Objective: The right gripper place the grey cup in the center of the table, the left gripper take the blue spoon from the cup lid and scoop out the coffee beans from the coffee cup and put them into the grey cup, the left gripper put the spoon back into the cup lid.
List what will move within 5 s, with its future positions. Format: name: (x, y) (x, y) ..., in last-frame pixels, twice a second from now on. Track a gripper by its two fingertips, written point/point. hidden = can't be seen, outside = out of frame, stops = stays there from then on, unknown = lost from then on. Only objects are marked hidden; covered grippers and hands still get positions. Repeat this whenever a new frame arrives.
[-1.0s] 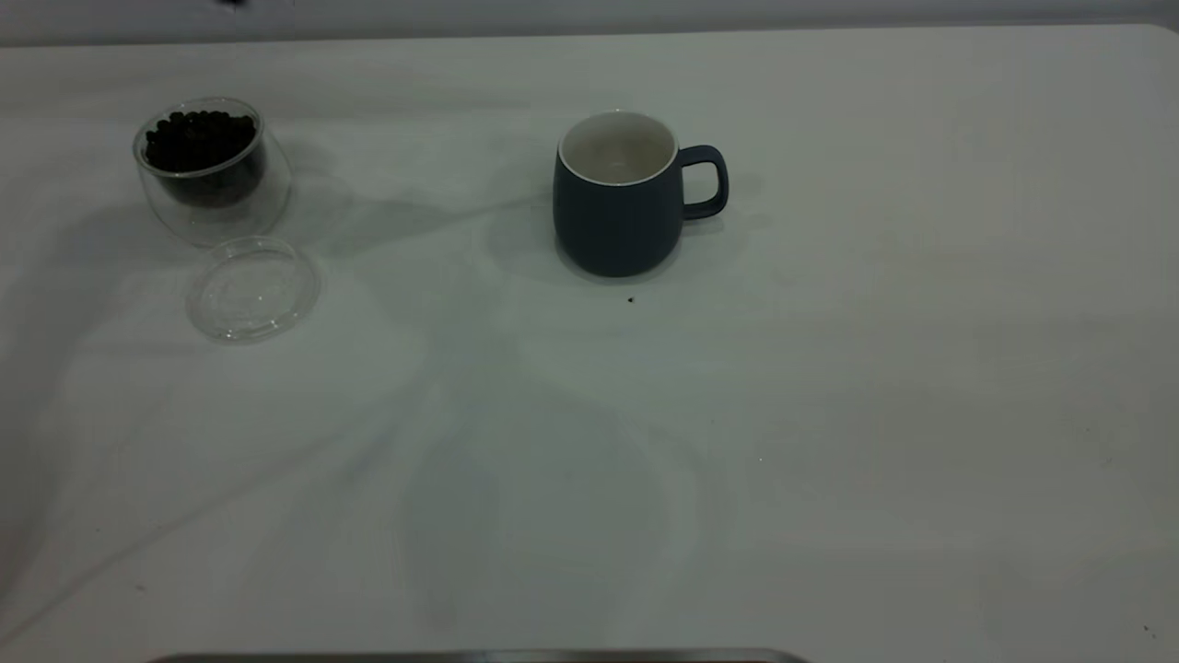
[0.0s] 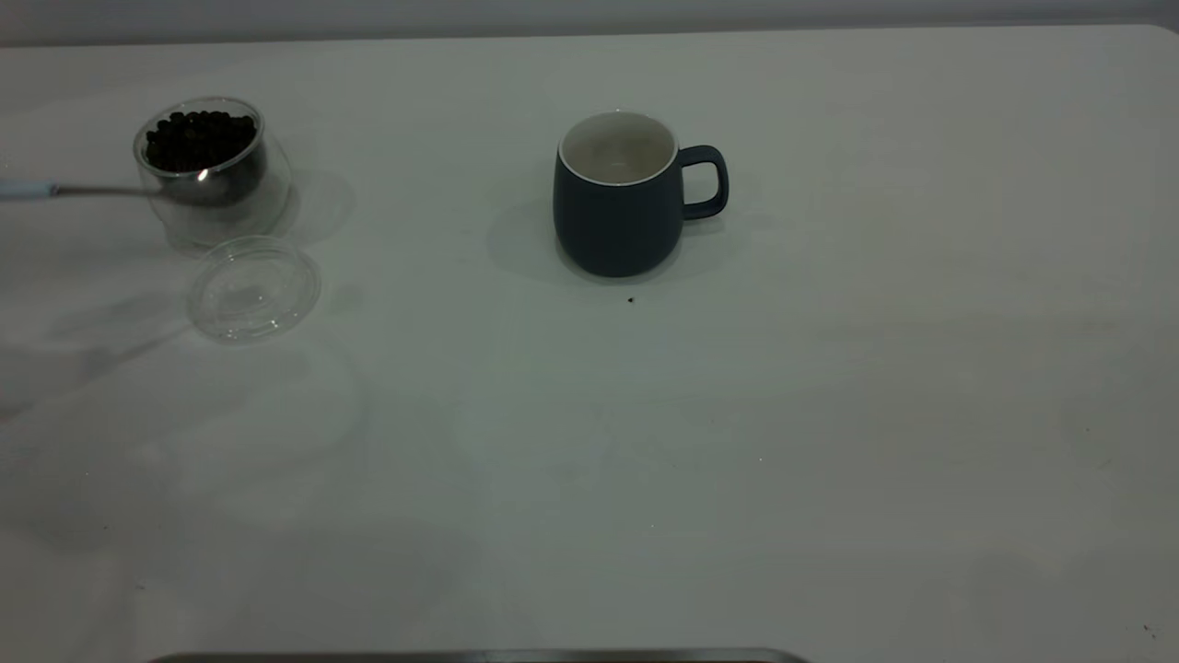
blue-handled spoon: (100, 190) (126, 230) (152, 270) (192, 298) stops
robot's left gripper: (19, 248)/(23, 231) (54, 354)/(59, 339) (98, 342)/(103, 329) (137, 373)/(142, 361) (137, 372)/(158, 333) (23, 227)/(66, 199) outside outside outside outside outside

